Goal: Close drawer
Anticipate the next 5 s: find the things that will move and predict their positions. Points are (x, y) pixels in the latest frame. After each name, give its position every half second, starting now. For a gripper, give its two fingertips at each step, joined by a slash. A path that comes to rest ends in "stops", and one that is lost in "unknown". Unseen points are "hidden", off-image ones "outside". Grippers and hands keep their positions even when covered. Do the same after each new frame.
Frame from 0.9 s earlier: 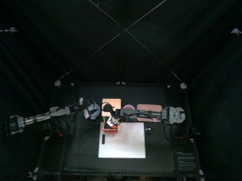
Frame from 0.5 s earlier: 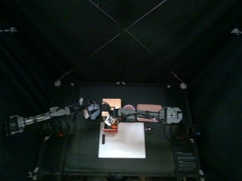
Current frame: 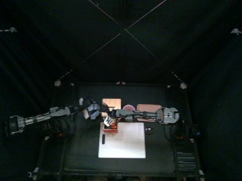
robot's left gripper: (96, 103)/(98, 111) (96, 103)/(98, 111) (95, 103)/(98, 111) (95, 103)/(98, 111) (96, 103)/(98, 111) (97, 105)/(99, 113) (97, 105)/(99, 113) (98, 103)/(101, 110) (107, 100)/(107, 102) (111, 93)/(112, 95) (116, 93)/(116, 95)
robot's right gripper: (105, 121)/(107, 118) (106, 121)/(107, 119) (106, 122)/(107, 120) (106, 123)/(108, 121) (109, 125)/(110, 123) (123, 127)/(123, 124) (128, 129)/(128, 126) (126, 131)/(126, 128) (122, 139)/(122, 136) (118, 144)/(118, 141) (116, 146)/(116, 143)

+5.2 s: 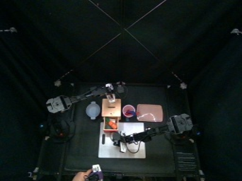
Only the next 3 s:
wooden drawer with red front: (111, 125) (111, 125) (111, 125) (111, 123) (111, 119) (111, 115) (111, 112)
robot's right gripper: (113, 146)/(113, 143) (110, 141)/(110, 140) (109, 138)/(109, 138) (109, 135)/(109, 135) (109, 132)/(109, 132) (109, 125)/(109, 125) (109, 121)/(109, 120)

